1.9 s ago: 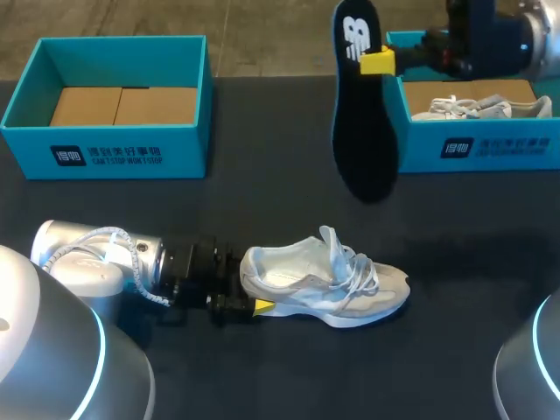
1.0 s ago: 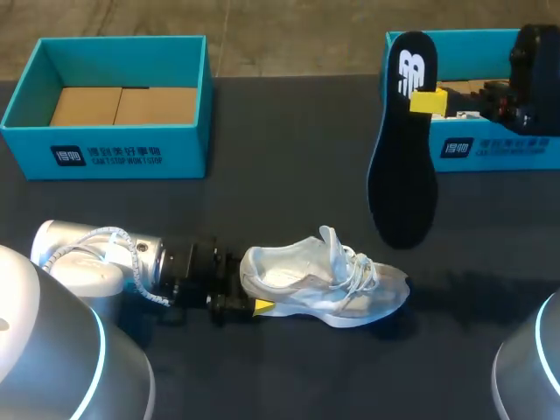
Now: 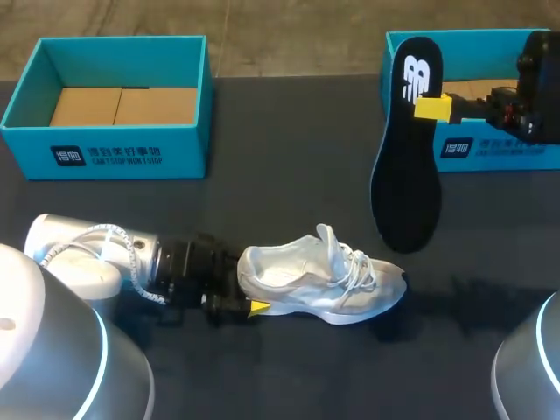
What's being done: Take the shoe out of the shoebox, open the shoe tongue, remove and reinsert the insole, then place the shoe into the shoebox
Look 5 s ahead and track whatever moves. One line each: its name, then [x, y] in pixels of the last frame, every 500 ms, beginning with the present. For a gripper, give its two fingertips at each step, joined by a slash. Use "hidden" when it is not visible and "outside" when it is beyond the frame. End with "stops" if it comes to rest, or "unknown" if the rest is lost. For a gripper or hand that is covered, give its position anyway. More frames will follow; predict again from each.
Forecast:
robot's left gripper: [271, 266]/[269, 305] [264, 263]/[262, 301] [259, 260]/[257, 298] [250, 262]/[247, 300] [250, 258]/[248, 295] [248, 254]/[244, 292] [248, 254]/[247, 293] [254, 246]/[254, 286] [268, 228]/[266, 267] [286, 222]/[285, 260] [297, 236]/[295, 262]

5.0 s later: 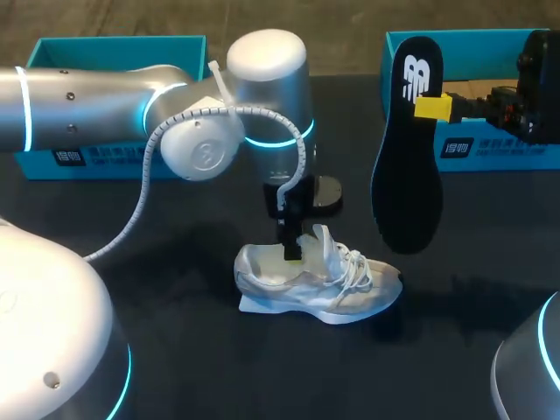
white sneaker: [317, 281] [317, 279] [315, 273] [305, 275] [284, 274] [274, 291] [285, 303] [287, 310] [294, 313] stops
robot's left gripper: [297, 236]/[295, 262] [295, 255]/[295, 258] [297, 248]/[296, 250] [298, 238]/[296, 239] [291, 238]/[288, 239] [296, 262]/[293, 261] [303, 272]/[300, 272] [303, 281]/[300, 280] [319, 282]/[309, 282] [352, 240]/[305, 247] [330, 211]/[280, 227]

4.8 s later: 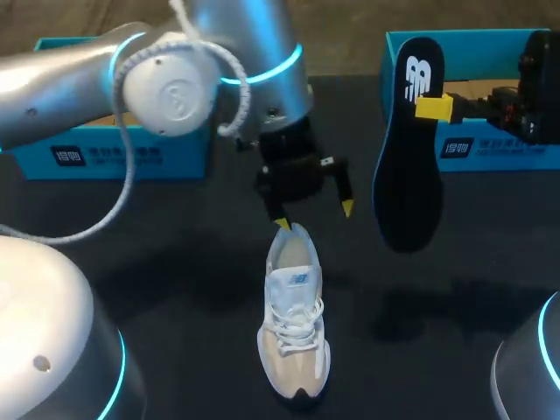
black and blue insole: [410, 147] [410, 147] [410, 147] [410, 147] [410, 147] [411, 146] [397, 137] [386, 133] [388, 144] [384, 152] [367, 149]
robot's left gripper: [343, 212]/[293, 227] [323, 207]/[277, 227] [309, 188]/[269, 211] [298, 162]/[275, 193] [298, 140]/[288, 176] [301, 135]/[292, 172] [301, 135]/[292, 172] [301, 135]/[292, 172] [301, 135]/[292, 172] [301, 135]/[292, 172] [301, 133]/[297, 170]
robot's right gripper: [416, 108]/[416, 108] [416, 108]/[416, 108] [416, 108]/[416, 108] [416, 108]/[416, 108] [416, 108]/[415, 108] [416, 108]/[415, 108] [403, 84]/[403, 85] [381, 79]/[381, 79] [388, 96]/[388, 97] [386, 101]/[386, 102] [369, 106]/[369, 108]

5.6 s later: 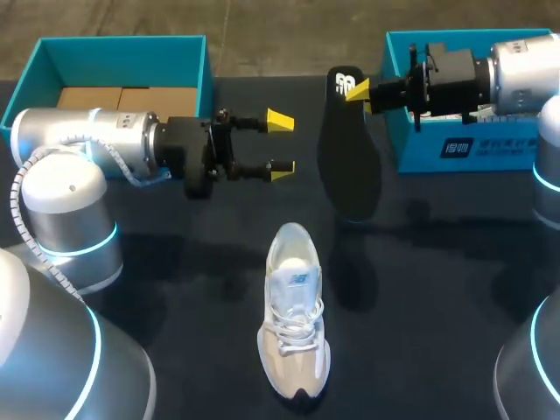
black and blue insole: [348, 145] [340, 150] [332, 144] [327, 145] [330, 148] [332, 146] [329, 148] [308, 160] [292, 163] [286, 153] [276, 144]
robot's left gripper: [293, 127]/[294, 165] [301, 124]/[302, 162] [312, 127]/[312, 154] [320, 129]/[319, 148] [326, 137]/[325, 148] [329, 140]/[329, 143] [331, 139]/[331, 141] [314, 149]/[314, 151] [288, 153]/[288, 156] [286, 148]/[285, 152] [275, 138]/[275, 142]
robot's right gripper: [347, 99]/[347, 99] [336, 104]/[336, 105] [324, 97]/[325, 98] [320, 99]/[320, 100] [322, 103]/[322, 104] [323, 104]/[323, 105] [323, 97]/[325, 112] [347, 92]/[351, 136] [352, 97]/[356, 141] stops

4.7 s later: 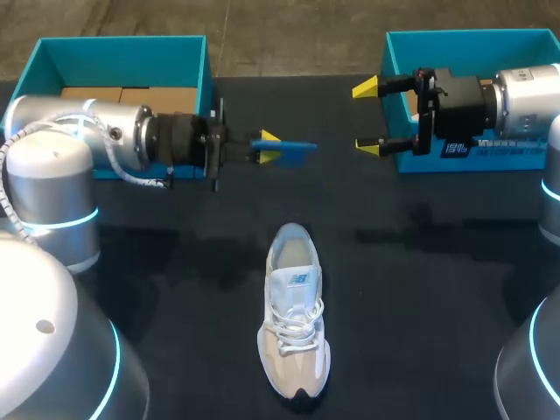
black and blue insole: [285, 150] [270, 140] [260, 136] [259, 146] [259, 154] [265, 161] [274, 168] [280, 173] stops
robot's left gripper: [285, 146]/[285, 150] [271, 141]/[271, 144] [261, 139]/[261, 141] [262, 143]/[262, 144] [261, 147]/[261, 146] [266, 146]/[266, 144] [272, 155]/[272, 153] [280, 157]/[280, 155] stops
robot's right gripper: [353, 97]/[356, 141] [353, 97]/[356, 141] [352, 96]/[356, 141] [352, 96]/[356, 141] [352, 96]/[356, 141] [352, 96]/[356, 141] [353, 96]/[356, 141] [353, 96]/[356, 141] [341, 85]/[358, 126] [298, 73]/[336, 107] [260, 77]/[315, 96]

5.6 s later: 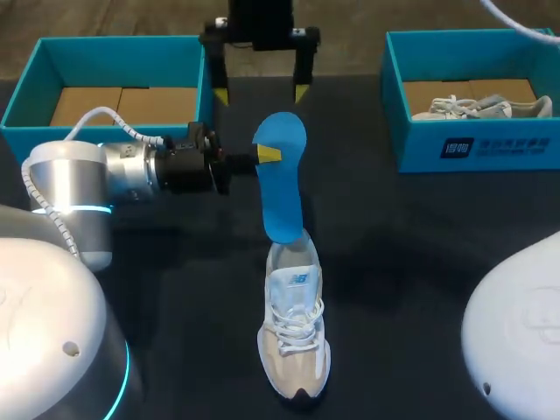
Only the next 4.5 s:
black and blue insole: [281, 176] [281, 176] [281, 176] [281, 176] [281, 176] [281, 176] [281, 176] [281, 174] [275, 157] [266, 129]
robot's left gripper: [281, 157]/[280, 155] [280, 157]/[280, 155] [281, 157]/[280, 155] [281, 157]/[280, 155] [281, 157]/[280, 155] [281, 157]/[280, 155] [281, 157]/[280, 155] [281, 157]/[280, 155] [271, 134]/[271, 133] [267, 126]/[266, 126]
robot's right gripper: [229, 102]/[290, 99] [226, 107]/[286, 100] [264, 107]/[325, 111] [285, 111]/[341, 126] [292, 117]/[340, 143] [296, 121]/[330, 152] [315, 117]/[329, 153] [319, 118]/[328, 155] stops

